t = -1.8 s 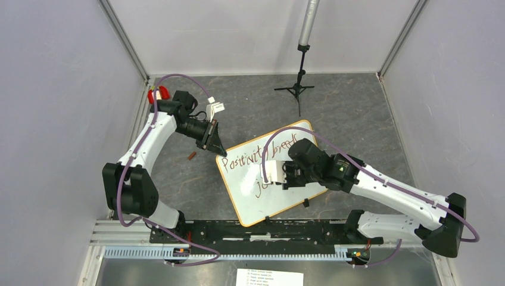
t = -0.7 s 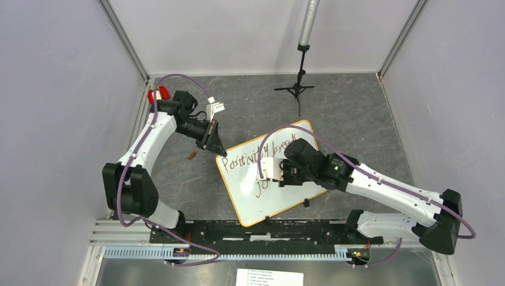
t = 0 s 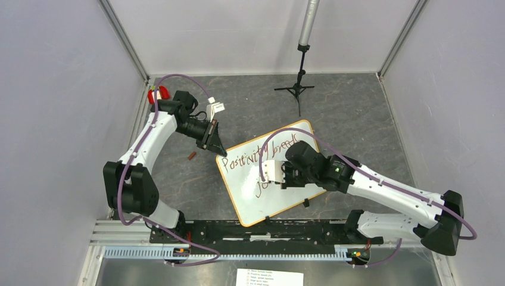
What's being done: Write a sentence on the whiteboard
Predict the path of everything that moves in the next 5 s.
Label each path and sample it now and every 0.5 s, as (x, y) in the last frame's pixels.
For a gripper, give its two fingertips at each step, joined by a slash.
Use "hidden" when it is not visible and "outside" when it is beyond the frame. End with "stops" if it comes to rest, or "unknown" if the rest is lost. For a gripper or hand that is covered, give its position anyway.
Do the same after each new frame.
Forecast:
white marker pen: (272, 182) (273, 179) (272, 197) (270, 195) (278, 196) (278, 196) (280, 183) (278, 148) (276, 135) (275, 134) (276, 128)
robot's left gripper: (226, 155)/(227, 155) (226, 155)/(227, 155) (226, 155)/(227, 155) (226, 155)/(227, 155) (226, 155)/(227, 155) (226, 154)/(227, 155) (205, 131)/(210, 131) (181, 155)/(189, 156) (182, 158)/(190, 162) (189, 155)/(194, 159) (189, 149)/(189, 149)
robot's right gripper: (284, 176)/(284, 175) (285, 172)/(285, 170) (285, 189)/(285, 188) (279, 187)/(278, 186) (290, 188)/(289, 187) (292, 186)/(291, 185) (283, 179)/(282, 178) (278, 146)/(278, 145) (275, 134)/(276, 133) (276, 134)/(276, 133) (275, 129)/(275, 127)

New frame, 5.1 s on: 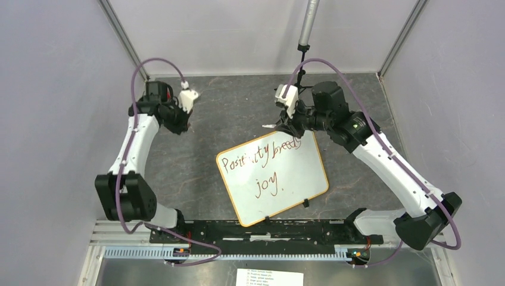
white marker pen: (276, 126) (275, 128) (273, 140) hidden hidden hidden hidden hidden hidden hidden hidden
robot's left gripper: (187, 129)/(187, 129) (221, 131)/(221, 131) (236, 141)/(236, 141) (240, 144)/(240, 144) (240, 144)/(240, 144) (244, 143)/(244, 143) (238, 145)/(238, 145) (239, 146)/(239, 146) stops
robot's right gripper: (276, 126)/(276, 124) (275, 125)/(276, 124) (268, 139)/(268, 138) (267, 140)/(267, 139) (267, 139)/(267, 139) (267, 140)/(267, 139) (268, 142)/(268, 142) (267, 144)/(267, 144) stops

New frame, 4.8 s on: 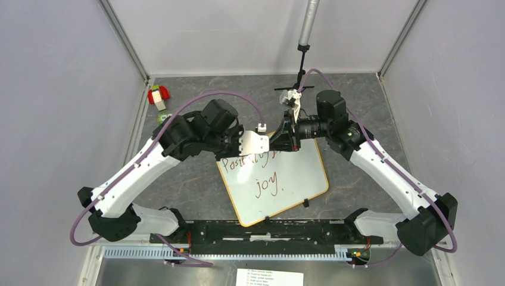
white marker pen: hidden hidden hidden hidden hidden hidden (273, 133) (272, 135) hidden (266, 136) (263, 121)
red marker cap: hidden hidden hidden hidden hidden hidden (254, 134) hidden hidden hidden (245, 126)
robot's left gripper: (239, 149)/(239, 149) (238, 151)/(238, 151) (242, 151)/(242, 151) (247, 152)/(247, 152) (249, 152)/(249, 152) (257, 133)/(257, 139) (239, 115)/(243, 134) (249, 129)/(250, 140) (252, 140)/(252, 141) (252, 147)/(253, 148) (247, 131)/(247, 132)
robot's right gripper: (265, 146)/(265, 145) (265, 146)/(265, 145) (264, 148)/(264, 147) (262, 148)/(262, 147) (261, 149)/(261, 148) (266, 134)/(266, 133) (267, 132)/(267, 132) (264, 135)/(264, 134) (264, 137)/(264, 136) (264, 141)/(264, 140) (278, 116)/(281, 99)

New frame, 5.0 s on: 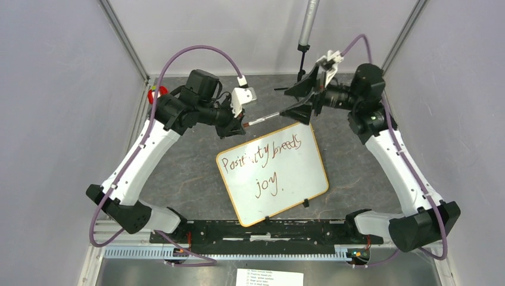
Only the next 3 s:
white marker pen: (263, 119) (214, 100) (198, 128) (199, 133) stops
red marker cap: (245, 126) (205, 104) hidden hidden hidden (194, 146) (194, 146)
robot's left gripper: (245, 130)/(245, 131) (197, 114)/(197, 115) (191, 142)/(192, 142) (191, 146)/(194, 146) (191, 146)/(197, 147) (180, 120)/(197, 123) (169, 124)/(186, 123)
robot's right gripper: (280, 112)/(284, 93) (289, 110)/(296, 92) (291, 128)/(299, 110) (291, 128)/(299, 111) (292, 130)/(300, 113) (308, 118)/(321, 101) (341, 123)/(357, 112)

